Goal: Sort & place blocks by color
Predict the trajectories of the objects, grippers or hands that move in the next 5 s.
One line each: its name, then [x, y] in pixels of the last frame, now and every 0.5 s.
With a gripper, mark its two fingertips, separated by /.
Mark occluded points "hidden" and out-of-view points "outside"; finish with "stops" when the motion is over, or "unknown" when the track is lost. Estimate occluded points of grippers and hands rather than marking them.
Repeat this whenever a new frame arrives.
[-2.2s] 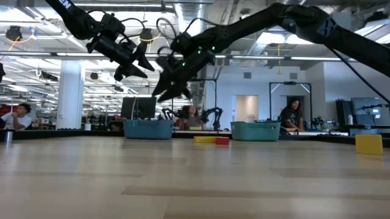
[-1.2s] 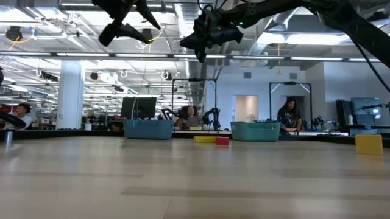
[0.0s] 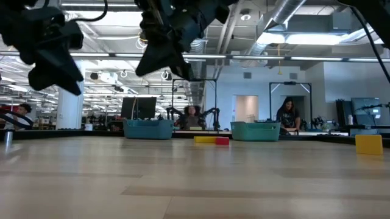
red block: [222, 141] [222, 141] [222, 141] [223, 141] [223, 141] [226, 127] [227, 89] [237, 73] [250, 63] [250, 62] [251, 98]
robot's left gripper: [79, 93]/[81, 82] [80, 99]/[79, 90] [84, 97]/[84, 90] [108, 83]/[112, 74] [110, 84]/[114, 74] [109, 84]/[115, 74] [143, 78]/[148, 65] [187, 70]/[192, 56] [213, 65]/[217, 50] [224, 66]/[228, 52] [207, 67]/[213, 54]
robot's right gripper: [137, 70]/[138, 72] [172, 95]/[174, 97] [218, 104]/[219, 105] [214, 131]/[229, 138] [211, 146]/[227, 149] [224, 130]/[231, 131] [227, 86]/[231, 86] [244, 77]/[246, 75] [255, 64]/[257, 63] [253, 66]/[255, 64] [249, 100]/[254, 100]

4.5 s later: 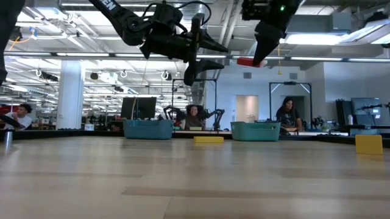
red block: [250, 62] [251, 98] [252, 114] hidden hidden hidden hidden hidden hidden hidden hidden
long red block: hidden hidden hidden hidden hidden hidden hidden hidden hidden [4, 158] [98, 153]
robot's left gripper: [224, 66]/[228, 52] [207, 67]/[213, 54] [153, 65]/[161, 59] [116, 59]/[118, 55] [81, 89]/[76, 83] [98, 76]/[102, 61] [52, 81]/[46, 56] outside outside outside outside
robot's right gripper: [253, 66]/[255, 64] [249, 100]/[254, 100] [248, 120]/[255, 120] [216, 87]/[225, 93] [164, 56]/[174, 73] [177, 89]/[190, 109] [174, 32]/[182, 64] outside/[46, 30] outside outside [100, 142]/[116, 134]

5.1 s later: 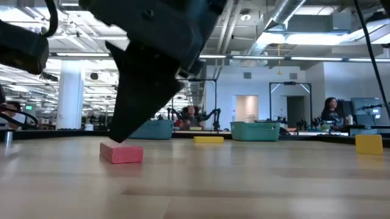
long red block: [121, 152] [121, 152] [122, 152] [114, 152] [134, 146] [195, 114] [239, 81] [256, 89] [255, 115] hidden hidden
robot's left gripper: outside outside outside outside [45, 139]/[33, 139] [93, 136]/[92, 136] [104, 132]/[103, 132] [144, 121]/[144, 119] [151, 115]/[157, 111] [135, 119]/[143, 116] [109, 108]/[111, 103]
robot's right gripper: [118, 136]/[132, 127] [153, 102]/[186, 103] [114, 128]/[152, 133] [87, 171]/[127, 172] [134, 153]/[148, 150] [195, 101]/[206, 101] [253, 64]/[260, 68] [261, 80]/[268, 82] [255, 115]/[262, 117] [250, 118]/[261, 120] [239, 89]/[250, 96]

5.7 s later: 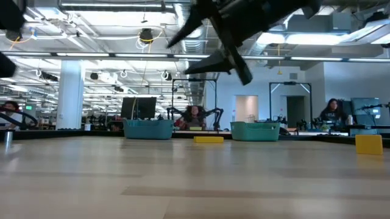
red block: hidden hidden hidden hidden hidden hidden [128, 59] [168, 45] [180, 37] [188, 35] [198, 35]
robot's left gripper: outside outside outside outside outside outside [104, 74]/[98, 72] [180, 49]/[182, 45] [184, 40]/[187, 34] [194, 38]/[197, 33] [223, 32]/[225, 27]
robot's right gripper: [167, 48]/[184, 73] [123, 47]/[144, 75] [115, 25]/[136, 54] [117, 29]/[138, 58] [115, 27]/[136, 57] outside/[159, 13] [230, 66]/[245, 77] [230, 48]/[232, 73] [244, 41]/[242, 61] [246, 42]/[244, 63] [244, 49]/[245, 68]

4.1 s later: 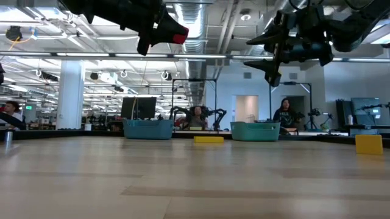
red block: [180, 35] [190, 35] [200, 35] [210, 35] [207, 26] [208, 33] [203, 38] [199, 36] [213, 51] [243, 99] [255, 115]
robot's left gripper: [183, 40]/[186, 35] [202, 40]/[204, 35] [222, 32]/[224, 28] [214, 38]/[216, 35] [211, 29]/[213, 25] [211, 36]/[212, 33] [206, 41]/[208, 38] [202, 39]/[203, 37] [194, 51]/[199, 45] [182, 72]/[192, 65] [179, 71]/[190, 65]
robot's right gripper: [245, 42]/[243, 63] [246, 43]/[244, 64] [244, 50]/[245, 69] [246, 58]/[249, 75] [243, 45]/[244, 62] [216, 30]/[215, 47] [198, 28]/[196, 45] [198, 26]/[196, 39] [209, 44]/[209, 50] [238, 98]/[243, 101] [262, 119]/[269, 120]

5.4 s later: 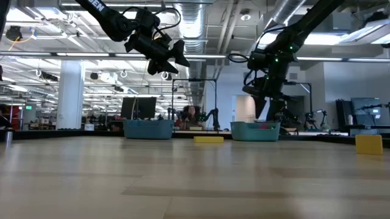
long yellow block: [208, 139] [208, 139] [208, 139] [208, 139] [207, 139] [209, 141] [211, 141] [207, 141] [200, 107] [195, 49] [227, 24]
robot's left gripper: [179, 72]/[189, 66] [178, 76]/[189, 70] [186, 74]/[195, 66] [168, 79]/[180, 72] [148, 84]/[161, 82] [157, 80]/[170, 76] [154, 73]/[166, 72] [151, 60]/[155, 59] [158, 49]/[162, 44] [157, 35]/[158, 25] [179, 45]/[183, 30]
robot's right gripper: [256, 119]/[266, 121] [250, 116]/[261, 120] [226, 93]/[233, 100] [203, 107]/[203, 109] [203, 137]/[203, 137] [212, 143]/[213, 145] [202, 132]/[204, 131] [197, 156]/[205, 156] [177, 131]/[184, 135] [170, 53]/[175, 59] [214, 16]/[217, 22]

